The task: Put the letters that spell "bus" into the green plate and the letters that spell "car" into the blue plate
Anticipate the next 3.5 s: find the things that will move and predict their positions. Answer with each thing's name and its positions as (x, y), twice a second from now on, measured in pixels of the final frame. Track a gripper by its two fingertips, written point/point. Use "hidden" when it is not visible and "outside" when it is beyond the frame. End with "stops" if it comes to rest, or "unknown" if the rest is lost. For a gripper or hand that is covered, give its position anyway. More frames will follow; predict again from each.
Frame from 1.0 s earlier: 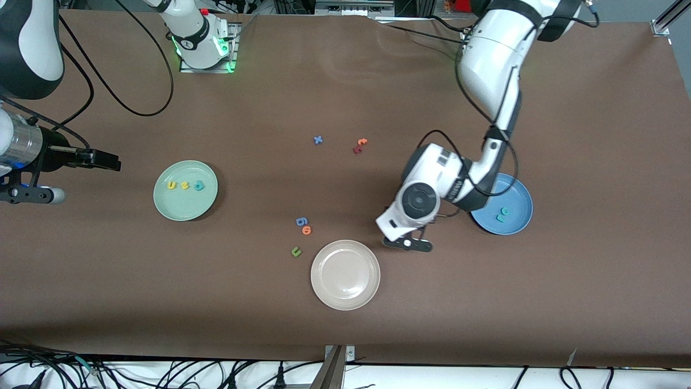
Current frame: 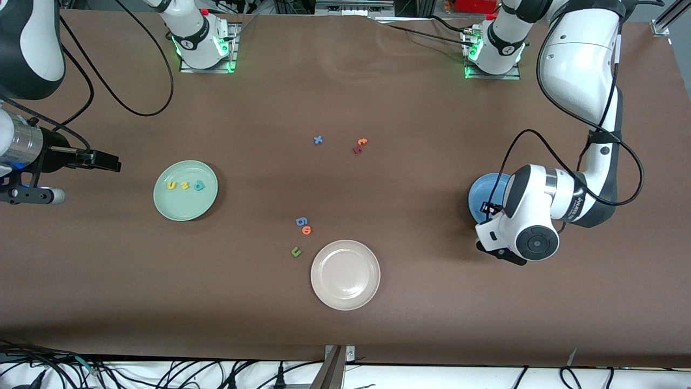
robot's left gripper: (496, 207)/(506, 210) (502, 205)/(521, 211) (513, 208)/(545, 216) (549, 211)/(585, 217) (569, 200)/(607, 205) (591, 175)/(635, 180) (607, 107)/(654, 112) (606, 101)/(651, 106)

